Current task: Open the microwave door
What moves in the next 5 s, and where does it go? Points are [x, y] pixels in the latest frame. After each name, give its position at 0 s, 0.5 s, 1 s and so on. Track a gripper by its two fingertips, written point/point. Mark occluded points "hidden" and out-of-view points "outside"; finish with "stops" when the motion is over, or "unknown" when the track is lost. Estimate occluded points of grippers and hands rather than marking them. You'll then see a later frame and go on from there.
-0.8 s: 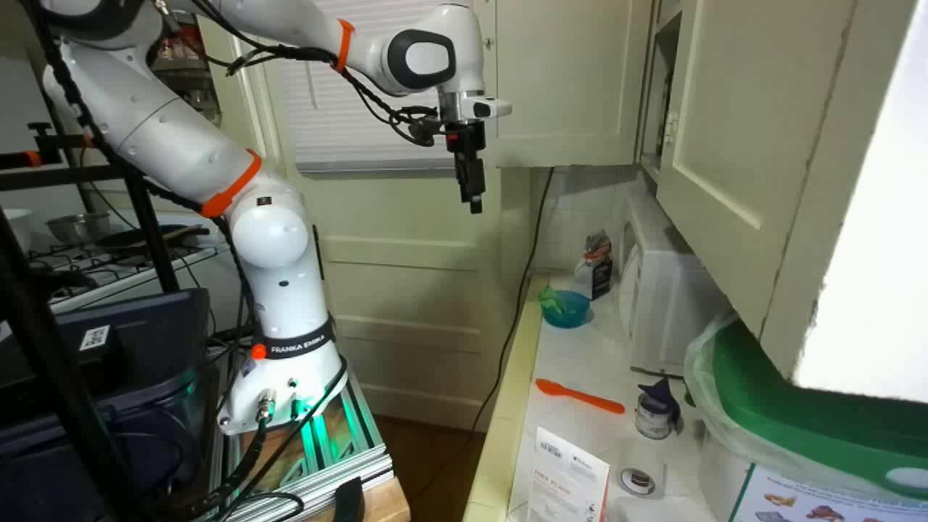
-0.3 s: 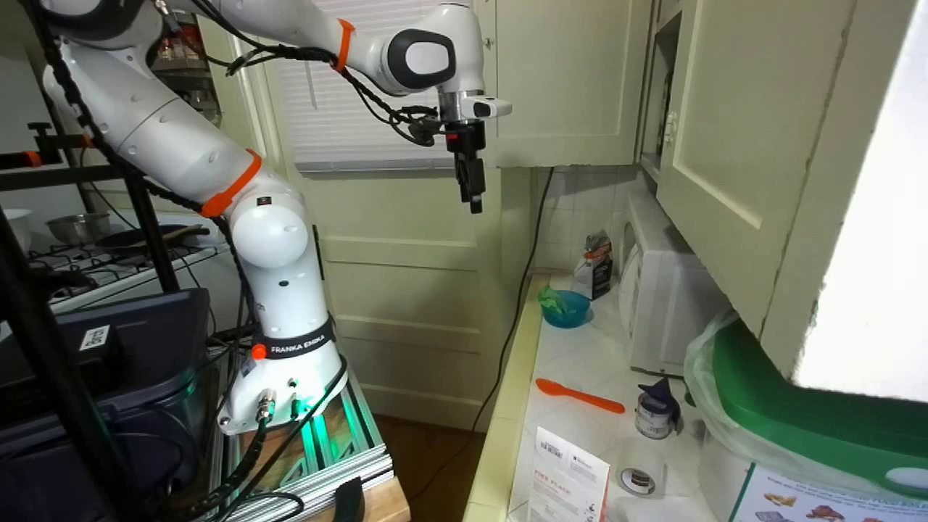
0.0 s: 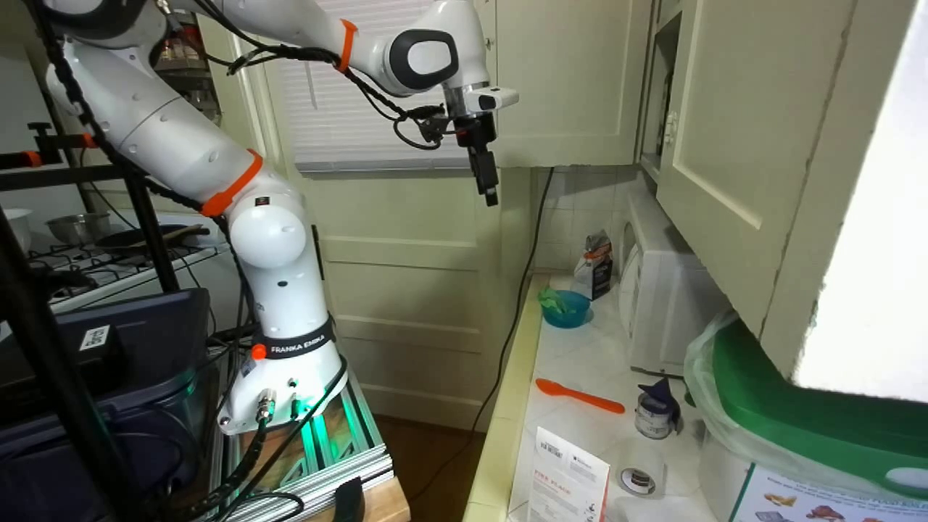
gripper: [495, 206]/[486, 195] [545, 215]/[543, 204] [586, 241]/[588, 230] [594, 246]/[596, 233] [610, 256]/[613, 242] [624, 267]/[625, 255] [630, 275]/[631, 265] [631, 277]/[632, 272] [630, 276]/[630, 272] [626, 276]/[627, 272] [621, 275]/[622, 271]

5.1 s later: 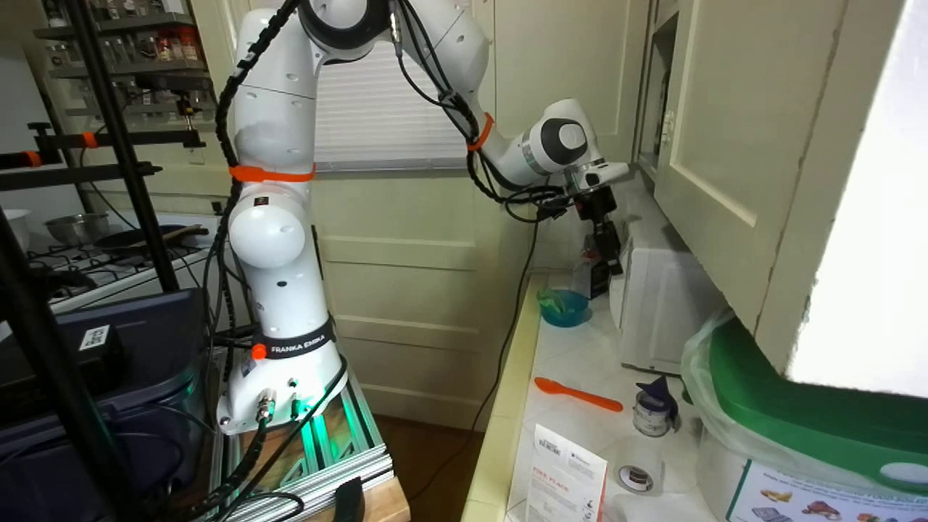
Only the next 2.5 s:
white microwave door: [625, 276] [619, 273] [604, 266] stops
gripper: [620, 275]/[621, 271] [611, 275]/[612, 270] [574, 270]/[577, 266] [542, 283]/[549, 276] [535, 274]/[543, 265] [530, 221]/[541, 214]

